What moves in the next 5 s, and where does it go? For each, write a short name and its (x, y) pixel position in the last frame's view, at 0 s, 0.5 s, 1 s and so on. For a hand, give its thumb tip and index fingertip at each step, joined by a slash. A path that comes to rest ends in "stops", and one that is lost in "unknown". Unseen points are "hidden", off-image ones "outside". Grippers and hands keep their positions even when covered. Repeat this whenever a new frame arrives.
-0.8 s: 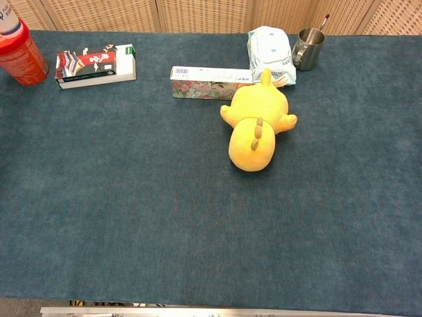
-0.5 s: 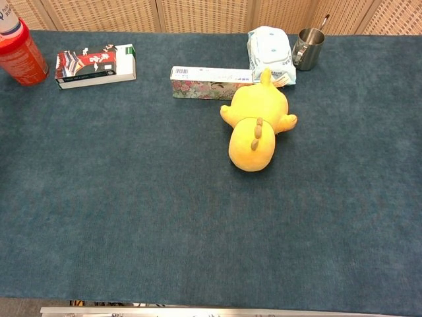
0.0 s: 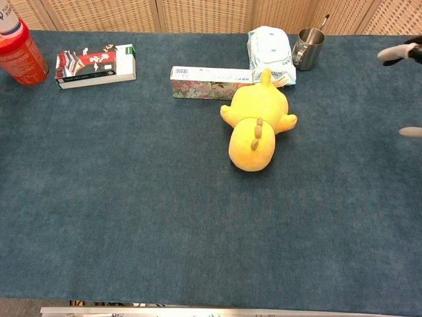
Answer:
five-fingered robot hand: (400, 131)/(378, 56) (292, 122)/(277, 65) (262, 121)/(248, 69) (237, 122)/(225, 73) (236, 121)/(224, 72) (235, 107)/(226, 61) (230, 96)/(225, 56) (227, 99)/(225, 62) (226, 92)/(222, 53) (227, 93)/(225, 54) (230, 91)/(228, 52)

